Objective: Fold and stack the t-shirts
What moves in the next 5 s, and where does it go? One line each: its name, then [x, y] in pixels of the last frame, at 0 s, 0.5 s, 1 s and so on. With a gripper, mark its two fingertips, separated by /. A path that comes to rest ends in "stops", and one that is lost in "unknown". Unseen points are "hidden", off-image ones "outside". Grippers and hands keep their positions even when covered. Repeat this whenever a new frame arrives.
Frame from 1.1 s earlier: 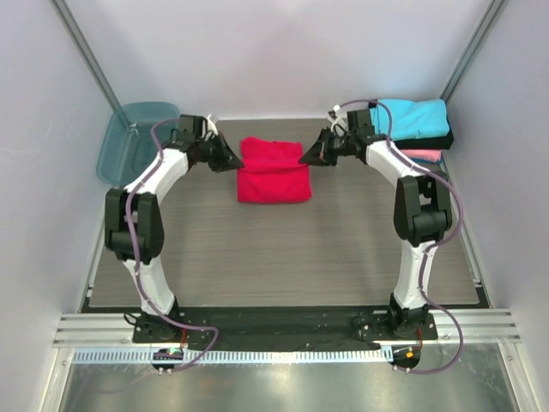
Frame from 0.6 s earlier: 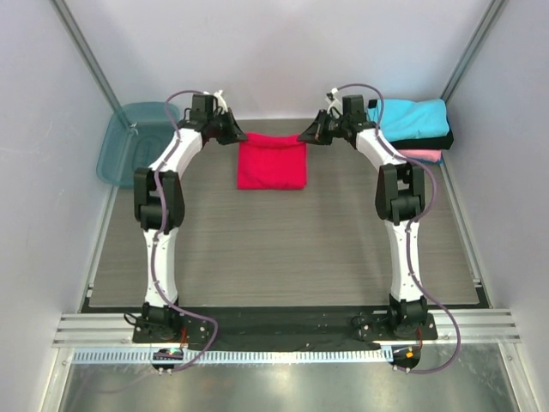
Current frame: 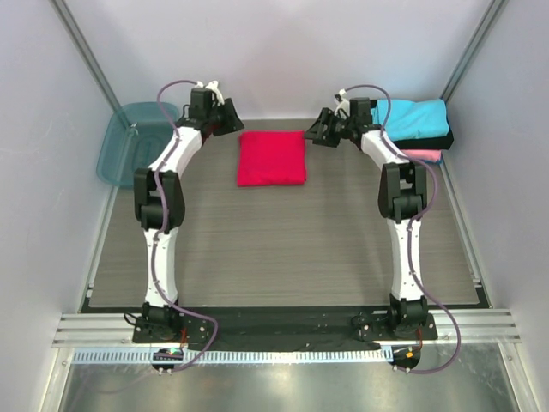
red t-shirt: [272, 159] [272, 159] [272, 159] [272, 159] [271, 159] [306, 148] [346, 128] [369, 104] [397, 104] [400, 109] [407, 109]
robot's left gripper: [233, 129]/[243, 126] [258, 160]/[264, 158] [264, 177]/[270, 174] [264, 178]/[270, 175] [256, 170]/[262, 168] [243, 151]/[249, 150] [252, 153]/[258, 153] [259, 156]/[265, 156] [267, 159]/[273, 159] [265, 166]/[271, 166] [270, 169]/[276, 170]
robot's right gripper: [303, 137]/[313, 142] [305, 146]/[316, 155] [296, 148]/[304, 159] [287, 154]/[293, 162] [288, 163]/[289, 163] [323, 141]/[324, 141] [355, 123]/[356, 123] [377, 94]/[378, 94] [414, 90]/[415, 90] [415, 100]/[416, 99] [436, 100]/[437, 100]

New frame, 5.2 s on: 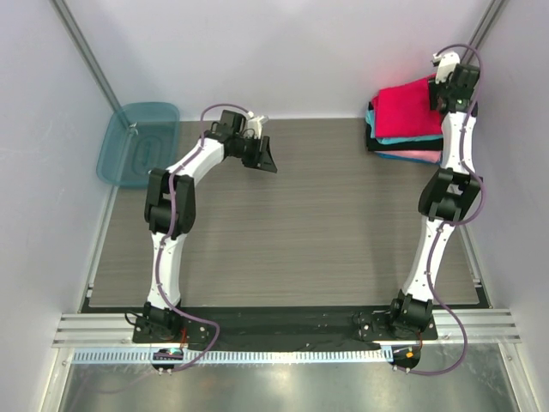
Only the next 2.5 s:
robot's left gripper: [270, 169]/[277, 170] [268, 169]/[275, 170] [262, 159]/[270, 161] [260, 161]/[269, 163] [262, 162]/[271, 165] [255, 155]/[265, 159]
robot's right gripper: [434, 100]/[446, 97] [421, 62]/[449, 58] [395, 88]/[417, 90] [417, 110]/[439, 113] [426, 120]/[449, 122] [419, 91]/[452, 84]

